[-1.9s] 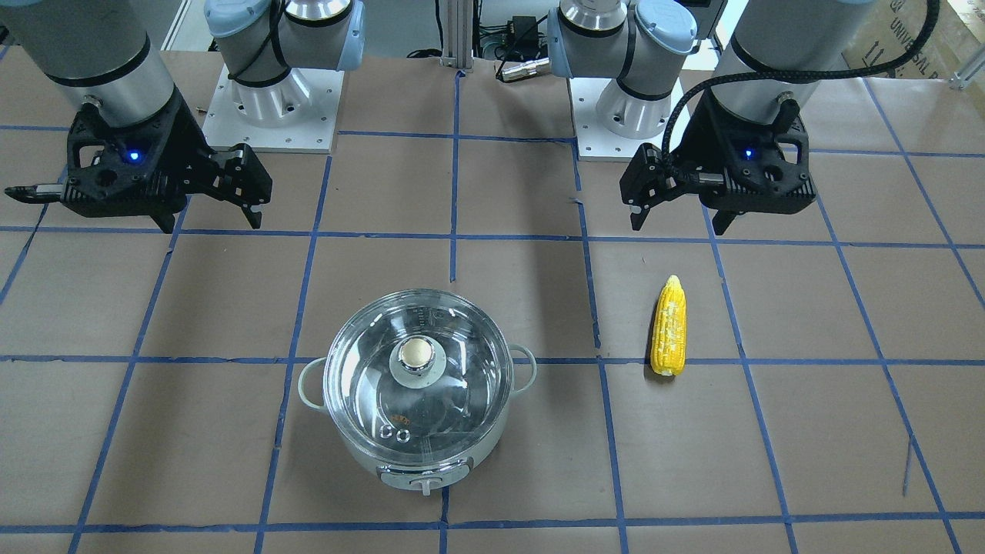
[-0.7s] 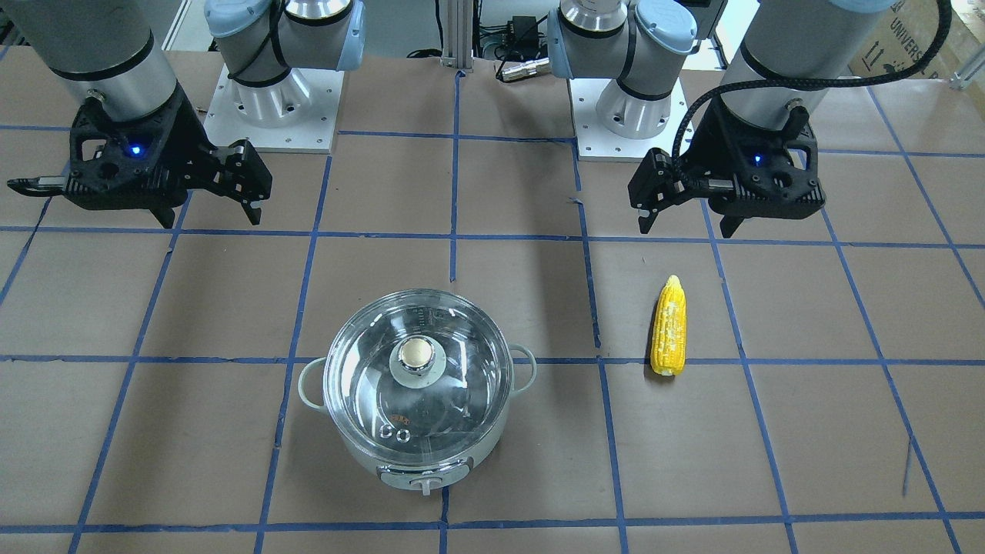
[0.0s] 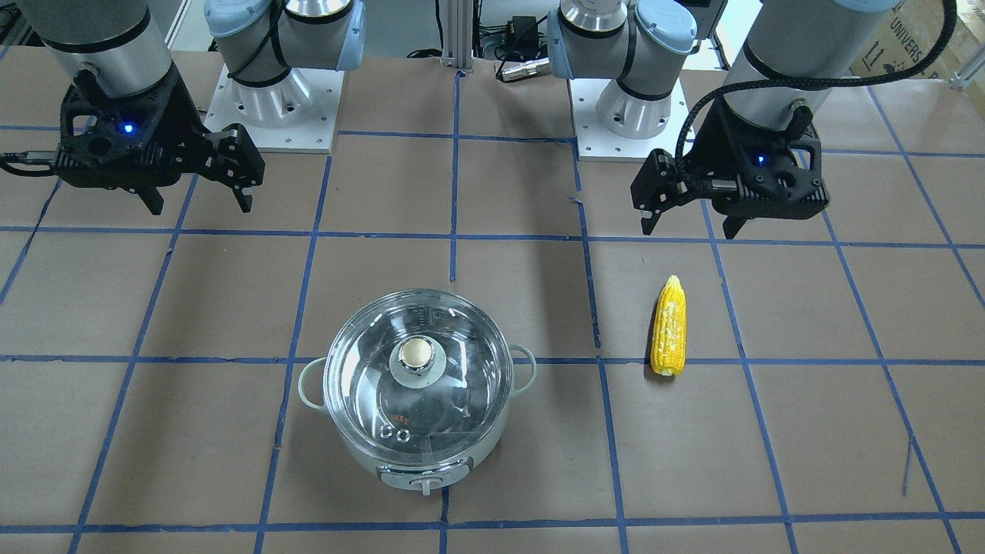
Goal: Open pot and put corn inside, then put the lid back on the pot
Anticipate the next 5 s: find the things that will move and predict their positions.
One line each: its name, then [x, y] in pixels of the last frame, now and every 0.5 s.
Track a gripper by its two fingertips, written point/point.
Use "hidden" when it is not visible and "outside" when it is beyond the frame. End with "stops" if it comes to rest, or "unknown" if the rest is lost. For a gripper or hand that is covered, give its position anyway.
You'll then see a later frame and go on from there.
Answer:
robot's left gripper: [724, 233]/[650, 230] [725, 233]/[652, 231] [726, 233]/[652, 231] [730, 234]/[656, 231] [732, 236]/[658, 233] [739, 240]/[666, 238] [749, 241]/[676, 238] [756, 241]/[684, 239] stops
robot's right gripper: [252, 213]/[171, 215] [250, 205]/[167, 207] [290, 223]/[210, 227] [373, 280]/[300, 288] [416, 324]/[347, 332] [444, 335]/[376, 344] [451, 355]/[383, 364] [455, 357]/[387, 366] [456, 353]/[390, 364] [445, 358]/[400, 365] [441, 359]/[404, 364]

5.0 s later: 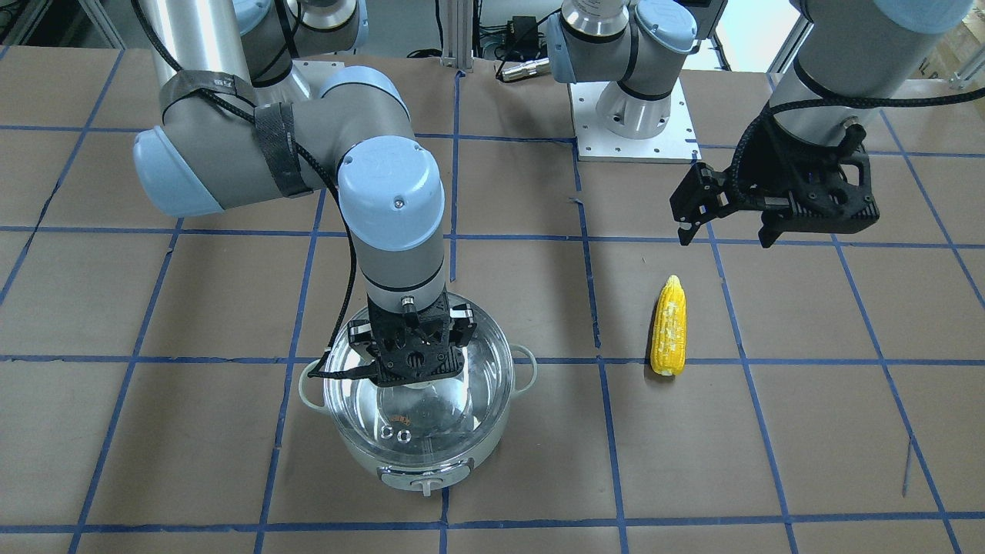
glass pot lid with knob: [417, 371] [342, 355] [268, 339] [221, 312] [182, 282] [156, 261] [163, 258] [187, 251] [197, 248] [221, 232] [243, 219]
robot's left gripper: [759, 241]/[686, 240] [765, 242]/[691, 240] [811, 255]/[737, 244] [814, 282]/[744, 263] [784, 313]/[720, 290] [742, 322]/[685, 308] [712, 314]/[659, 307] [707, 320]/[655, 315] [707, 326]/[655, 321] [701, 331]/[654, 325] [689, 334]/[661, 331]
robot's right gripper: [441, 359]/[405, 364] [411, 350]/[372, 356] [299, 322]/[254, 324] [229, 275]/[184, 274] [190, 251]/[143, 248] [181, 243]/[133, 240] [186, 241]/[138, 238] [202, 234]/[154, 232] [240, 220]/[195, 221] [263, 205]/[220, 208] [264, 200]/[221, 202]

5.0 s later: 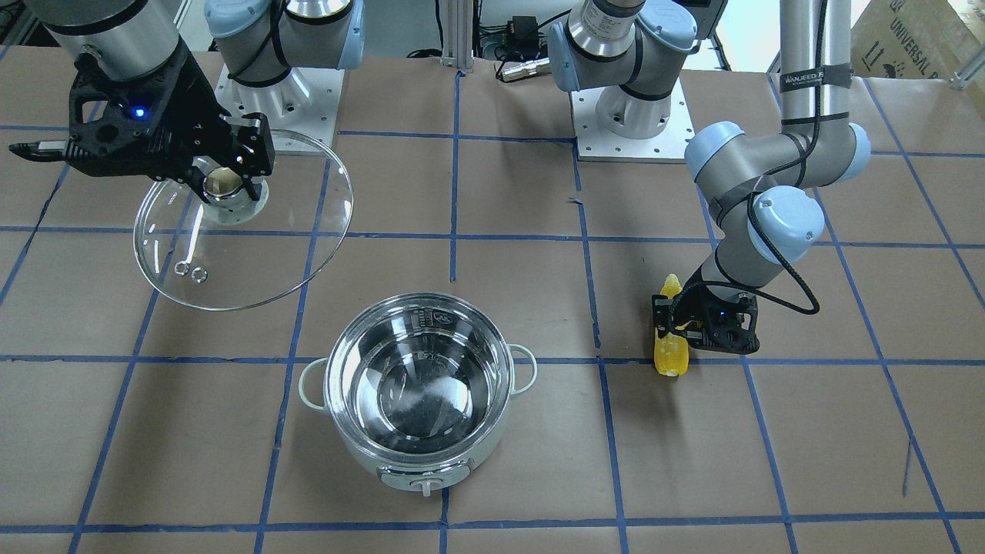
glass pot lid with knob: [243, 218] [243, 219] [242, 220] [240, 220] [233, 222] [226, 223] [219, 223] [212, 223] [232, 240] [257, 260] [281, 281]
yellow corn cob: [671, 328] [674, 312] [677, 295] [654, 286] [554, 300] [478, 320] [456, 354] [435, 388] stops
robot's left gripper: [691, 334]/[659, 330] [697, 338]/[684, 337] [736, 309]/[722, 309] [665, 285]/[651, 287] [545, 302]/[533, 303] [490, 322]/[478, 324] [450, 359]/[439, 361] [446, 367]/[417, 372] [476, 359]/[409, 368] [560, 366]/[492, 356] [710, 317]/[642, 305]
robot's right gripper: [264, 200]/[221, 203] [264, 200]/[221, 202] [265, 201]/[222, 203] [263, 203]/[222, 205] [264, 204]/[222, 206] [242, 204]/[199, 205] [234, 207]/[192, 206] [236, 206]/[193, 205] [245, 208]/[202, 208] [258, 213]/[217, 215] [294, 253]/[253, 257]

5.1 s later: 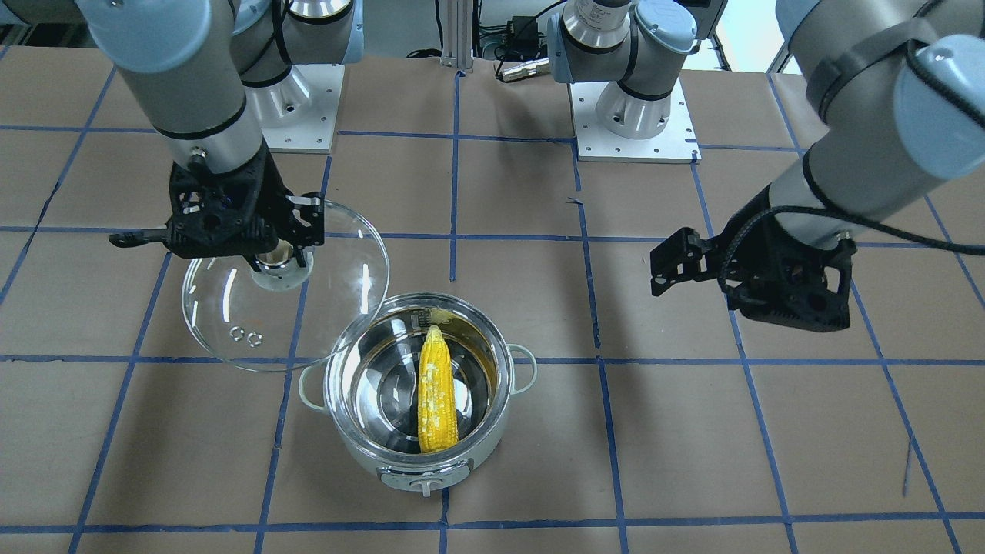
glass pot lid with knob: [286, 285] [325, 314] [364, 343] [392, 360] [409, 366] [416, 368] stops
robot's left gripper: [725, 302]/[656, 290] [752, 229]/[679, 216] [785, 229]/[709, 224] [771, 240]/[697, 234] [767, 246]/[695, 241] [764, 247]/[693, 247] [765, 253]/[693, 253] [760, 254]/[690, 254] [761, 253]/[690, 255] [764, 257]/[693, 258] [766, 259]/[695, 261]
robot's right gripper: [308, 265]/[268, 268] [378, 307]/[339, 311] [401, 330]/[362, 333] [418, 341]/[380, 345] [438, 351]/[400, 355] [444, 353]/[406, 357] [444, 356]/[407, 360] stops

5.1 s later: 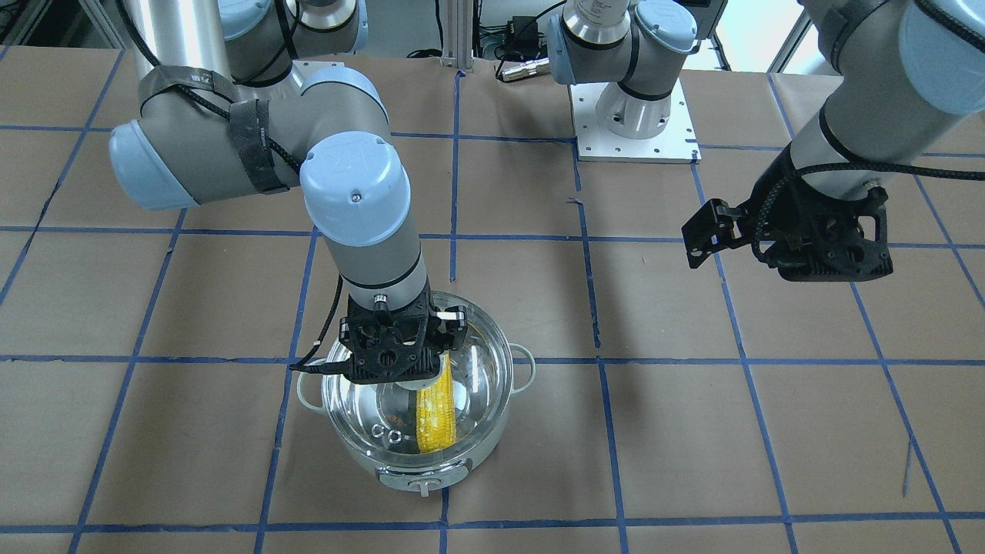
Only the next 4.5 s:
robot's left gripper: [767, 260]/[696, 261] [770, 259]/[698, 261] [771, 258]/[699, 259] [772, 258]/[700, 260] [772, 258]/[701, 259] [770, 257]/[699, 258] [724, 239]/[649, 237] [699, 243]/[626, 239] [710, 246]/[638, 243] [719, 250]/[647, 248]
robot's right gripper: [439, 362]/[403, 366] [447, 360]/[394, 365] [455, 358]/[386, 365] [412, 356]/[335, 363] [283, 320]/[195, 332] [250, 289]/[162, 300] [262, 273]/[179, 283] [266, 249]/[185, 259] [263, 238]/[182, 244] [258, 237]/[176, 241]

